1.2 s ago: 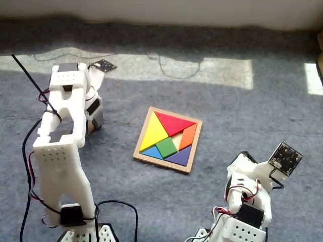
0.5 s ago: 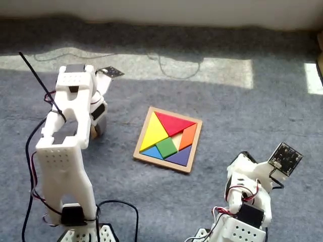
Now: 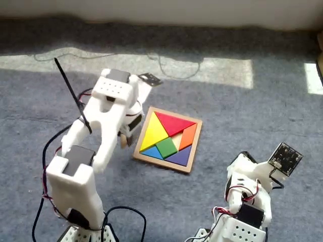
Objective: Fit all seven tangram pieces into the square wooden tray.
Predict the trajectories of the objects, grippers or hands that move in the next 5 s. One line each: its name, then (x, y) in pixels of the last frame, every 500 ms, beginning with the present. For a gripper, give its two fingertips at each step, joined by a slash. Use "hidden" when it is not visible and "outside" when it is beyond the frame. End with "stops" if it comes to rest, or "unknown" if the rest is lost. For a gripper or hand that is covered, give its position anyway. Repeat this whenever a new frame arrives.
small tan triangle piece: (124, 140) (146, 140) (169, 141) (178, 140) (180, 140) (180, 139) hidden (180, 139) stops
left gripper: (119, 141)/(129, 145) (142, 140)/(152, 144) (164, 138)/(175, 143) (173, 138)/(184, 143) (175, 137)/(186, 142) (175, 138)/(186, 141) (178, 142)/(192, 147) (164, 138)/(177, 140) (119, 136)/(133, 136) (90, 147)/(103, 147) (82, 162)/(94, 162)
right gripper: (233, 169)/(242, 157) (233, 169)/(242, 157) (233, 169)/(242, 157) (233, 169)/(242, 157) (233, 169)/(242, 157) (233, 169)/(242, 157) (233, 169)/(242, 157) (233, 169)/(242, 157) (225, 171)/(232, 160) (214, 176)/(219, 166) (208, 182)/(211, 171)

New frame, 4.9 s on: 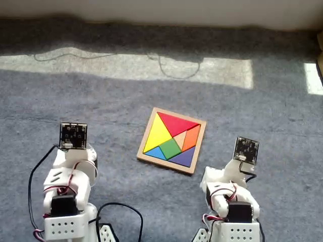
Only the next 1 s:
left gripper: (82, 160)/(94, 160) (82, 167)/(95, 167) (83, 175)/(96, 175)

